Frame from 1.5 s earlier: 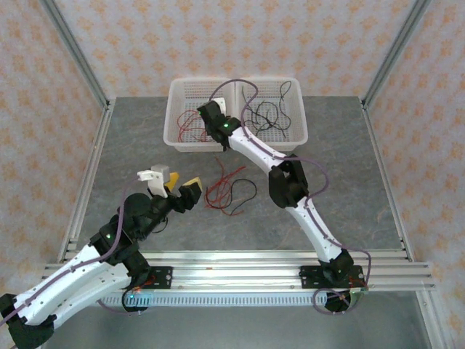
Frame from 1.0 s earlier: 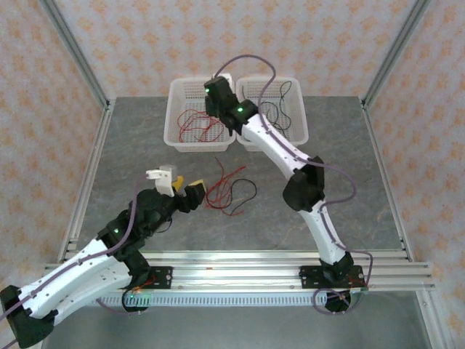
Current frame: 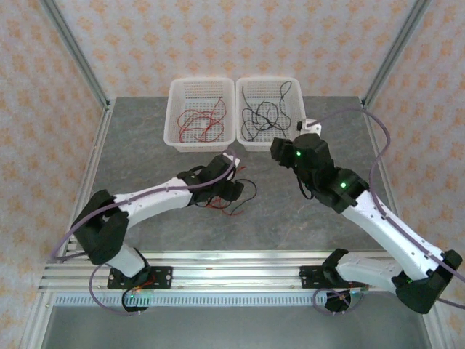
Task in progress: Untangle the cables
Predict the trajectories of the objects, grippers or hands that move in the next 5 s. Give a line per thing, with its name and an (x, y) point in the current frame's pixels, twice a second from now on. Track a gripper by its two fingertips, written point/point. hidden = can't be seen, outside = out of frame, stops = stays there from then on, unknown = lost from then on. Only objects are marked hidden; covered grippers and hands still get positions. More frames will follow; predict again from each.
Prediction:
red cable: (221, 185) (222, 184) (223, 182) (237, 167) (236, 166) (235, 162) (230, 150) (213, 127) (203, 112) stops
short red cable: (225, 198) (225, 197) (226, 196) (240, 187) (240, 187) (241, 184) (243, 180) (245, 181) (250, 184) stops
black cable: (234, 196) (234, 193) (233, 190) (243, 177) stops
robot's left gripper: (220, 178)/(237, 186) (219, 175)/(231, 181) (227, 168)/(227, 168) (229, 153)/(229, 153) (231, 153)/(231, 153) (231, 153)/(231, 153) (226, 141)/(226, 141) (206, 114)/(206, 114) (194, 97)/(194, 97) (193, 81)/(193, 81) (199, 91)/(199, 91)
robot's right gripper: (278, 140)/(294, 142) (281, 159)/(296, 162) (275, 167)/(288, 170) (253, 182)/(263, 186) (239, 183)/(249, 187) (237, 178)/(246, 182) (242, 181)/(250, 184) (257, 187)/(264, 190) (269, 187)/(277, 190) (269, 181)/(278, 185) (274, 188)/(283, 192)

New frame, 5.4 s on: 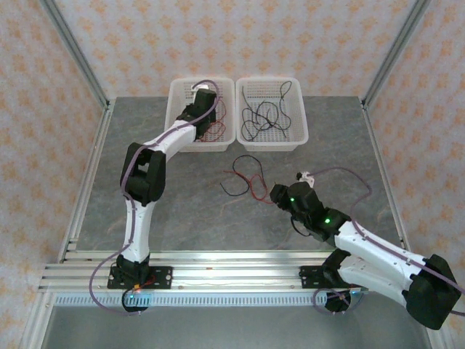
short red cable: (251, 185) (251, 185) (251, 185) (251, 185) (252, 185) (254, 185) (254, 185) (255, 185) (258, 183) (257, 174) (255, 164)
robot's left gripper: (196, 107)/(203, 107) (189, 105)/(208, 104) (191, 100)/(209, 100) (233, 142)/(245, 146) (241, 175)/(250, 181) (244, 174)/(252, 179) (248, 169)/(256, 175) (253, 175)/(259, 180) (256, 171)/(256, 171) (252, 148)/(252, 148) (246, 150)/(246, 150)
robot's right gripper: (275, 188)/(284, 192) (275, 189)/(284, 193) (267, 195)/(277, 199) (271, 189)/(280, 193) (282, 187)/(291, 191) (282, 188)/(291, 193) (281, 187)/(290, 192) (281, 187)/(290, 192) (281, 188)/(290, 192) (273, 179)/(282, 183) (263, 167)/(273, 169)

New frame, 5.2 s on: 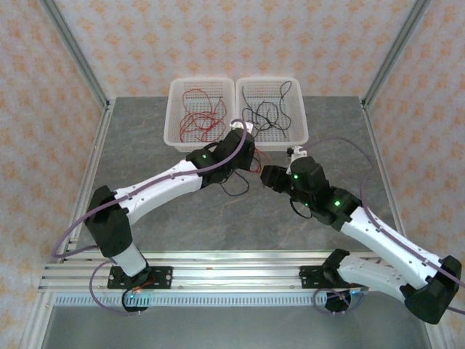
short red cable: (255, 160) (255, 160) (254, 157) (254, 161) (239, 149) (220, 133) (205, 121) (204, 121) (206, 125) stops
robot's left gripper: (243, 147)/(243, 147) (240, 148)/(240, 148) (241, 143)/(241, 143) (235, 148)/(235, 148) (220, 148)/(220, 148) (206, 135)/(206, 135) (184, 88)/(184, 88) (178, 84)/(178, 84) (187, 110)/(194, 110) (178, 101)/(203, 101) (168, 75)/(198, 74)
robot's right gripper: (264, 169)/(274, 171) (263, 167)/(274, 168) (262, 161)/(271, 162) (280, 150)/(287, 151) (299, 144)/(307, 144) (310, 142)/(319, 143) (298, 160)/(307, 162) (287, 170)/(296, 172) (282, 174)/(291, 176) (256, 188)/(266, 189) (225, 194)/(238, 185)

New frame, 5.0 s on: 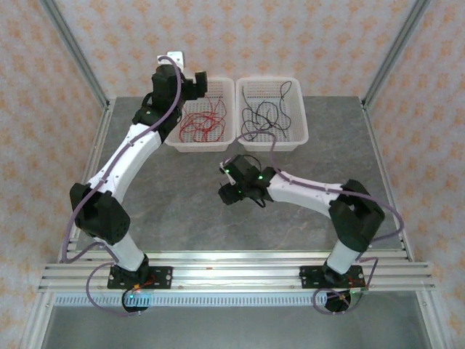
black cable: (243, 175) (243, 175) (243, 176) (233, 172) (254, 110) (264, 103) (263, 116) (260, 122) stops
robot's left gripper: (168, 75)/(197, 73) (164, 103)/(190, 101) (161, 127)/(187, 125) (160, 137)/(188, 134) (157, 135)/(185, 132) (154, 135)/(183, 132) (156, 136)/(182, 133) (154, 140)/(182, 137) (145, 143)/(174, 139) (130, 170)/(157, 162) (116, 179)/(141, 167)
robot's right gripper: (225, 194)/(239, 185) (220, 197)/(229, 189) (224, 190)/(224, 190) (216, 153)/(216, 153) (241, 63)/(241, 63) (264, 52)/(264, 52) (262, 93)/(262, 93) (258, 112)/(265, 112) (259, 108)/(284, 108) (296, 149)/(323, 151) (317, 172)/(343, 178)

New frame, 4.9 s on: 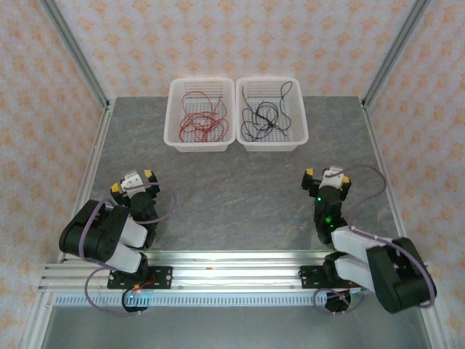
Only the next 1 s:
robot's left gripper: (118, 183)/(143, 172) (123, 164)/(148, 155) (127, 164)/(152, 156)
robot's right gripper: (313, 170)/(340, 176) (318, 155)/(343, 161) (316, 156)/(340, 162)

